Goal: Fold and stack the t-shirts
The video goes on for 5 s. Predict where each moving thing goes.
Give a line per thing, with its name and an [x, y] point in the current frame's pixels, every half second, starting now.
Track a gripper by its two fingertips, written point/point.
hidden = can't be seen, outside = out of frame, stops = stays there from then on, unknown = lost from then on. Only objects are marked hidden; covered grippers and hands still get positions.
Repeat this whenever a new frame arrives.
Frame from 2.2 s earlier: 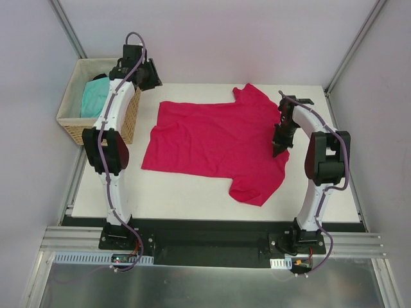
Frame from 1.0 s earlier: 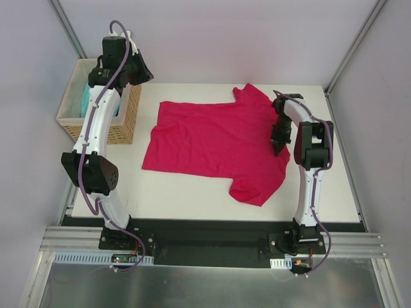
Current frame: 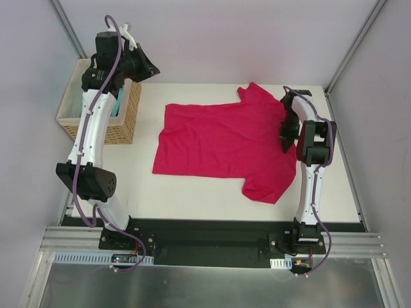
robot's left gripper: [158, 70]/[159, 70] [174, 92]/[178, 91] [200, 151]/[205, 152] [204, 138]/[208, 140] [205, 137]/[209, 139] [204, 136]/[208, 138] [203, 136]/[207, 138] [199, 134]/[204, 136] [196, 131]/[200, 132] [193, 126]/[198, 128] [187, 114]/[195, 117]
robot's right gripper: [286, 153]/[286, 153] [280, 144]/[290, 147] [274, 175]/[279, 176] [272, 191]/[277, 192] [270, 188]/[274, 189] [269, 188]/[274, 189] [271, 191]/[274, 192] [272, 192]/[272, 192] [262, 193]/[262, 193] [265, 208]/[265, 208] [270, 217]/[275, 217]

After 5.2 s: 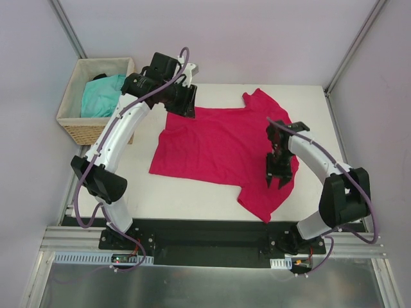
robot's left gripper: [187, 113]/[195, 116] [184, 109]/[191, 111] [182, 111]/[189, 113] [178, 111]/[186, 112] [178, 104]/[185, 105] [177, 101]/[185, 103] [179, 116]/[186, 117] [178, 126]/[184, 126] [173, 117]/[179, 116] [174, 115]/[180, 114] [174, 113]/[181, 112]
robot's right gripper: [269, 187]/[278, 188] [264, 165]/[264, 165] [268, 149]/[268, 149] [273, 144]/[273, 144] [273, 145]/[273, 145] [275, 140]/[275, 140] [262, 132]/[269, 135] [260, 132]/[265, 133] [284, 168]/[284, 168] [288, 166]/[288, 166] [301, 172]/[301, 172]

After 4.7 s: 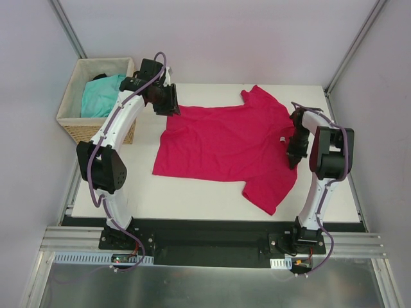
robot's left gripper: [173, 114]/[180, 113] [173, 111]/[182, 110] [169, 109]/[182, 107] [164, 102]/[176, 100] [171, 110]/[175, 109] [173, 114]/[176, 113] [175, 113]/[176, 113] [176, 124]/[177, 124] [177, 112]/[178, 112] [174, 107]/[175, 107] [175, 108]/[175, 108]
robot's right gripper: [292, 169]/[292, 169] [301, 172]/[301, 172] [301, 146]/[310, 150] [273, 131]/[280, 135] [244, 127]/[244, 128] [223, 152]/[223, 152] [202, 172]/[202, 172] [203, 171]/[203, 171] [195, 169]/[195, 169] [207, 179]/[207, 179] [225, 173]/[225, 173]

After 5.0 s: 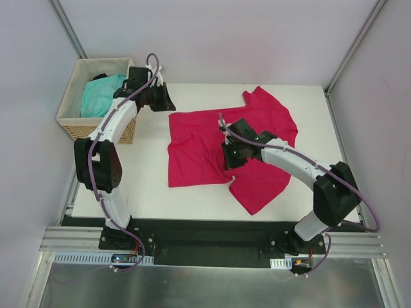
red t-shirt: [237, 147] [237, 147] [237, 147] [237, 147] [237, 147] [241, 149] [245, 151] [249, 152] stops
robot's left gripper: [175, 108]/[176, 108] [181, 114]/[181, 114] [178, 112]/[178, 112] [177, 106]/[178, 106] [176, 107]/[177, 107] [176, 107]/[176, 107] [176, 103]/[176, 103] [175, 105]/[176, 104] [180, 104]/[180, 104] [182, 118]/[183, 118] [183, 120]/[184, 120]
robot's right gripper: [224, 170]/[224, 170] [252, 143]/[252, 143] [268, 156]/[268, 156] [282, 156]/[282, 156] [283, 163]/[283, 163] [291, 166]/[291, 166] [303, 166]/[303, 166] [307, 164]/[307, 164] [288, 146]/[288, 146] [268, 136]/[268, 136] [266, 137]/[266, 137]

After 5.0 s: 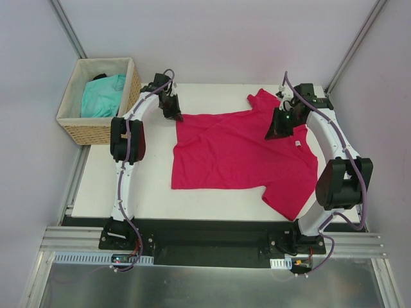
robot's left gripper: [183, 120]/[183, 120] [182, 120]/[182, 120] [182, 120]/[182, 120] [182, 119]/[183, 119] [181, 120]/[182, 120] [181, 118]/[181, 118] [181, 120]/[182, 119] [174, 114]/[175, 114] [174, 109]/[174, 109] [175, 123]/[179, 121] [175, 124]/[179, 123]
robot's right gripper: [266, 138]/[266, 138] [260, 142]/[260, 142] [245, 157]/[245, 157] [249, 169]/[249, 169] [245, 167]/[245, 167] [250, 177]/[250, 177] [254, 167]/[254, 167] [256, 166]/[256, 166] [256, 164]/[256, 164] [252, 157]/[252, 157] [252, 157]/[252, 157]

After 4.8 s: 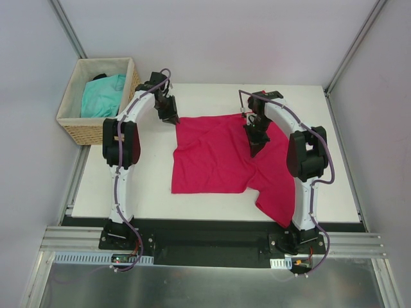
red t-shirt: [245, 155] [245, 155] [245, 155] [245, 155] [244, 154] [242, 153] [239, 152] [237, 151] [237, 151] [235, 150] [233, 149]
robot's left gripper: [176, 123]/[179, 122] [175, 122]/[179, 121] [175, 124]/[179, 123] [177, 122]/[178, 122] [176, 115]/[177, 114] [175, 113]/[176, 113] [171, 113]/[172, 113] [171, 112]/[171, 111] [171, 113]/[171, 113] [167, 114]/[168, 113] [166, 111]/[166, 111]

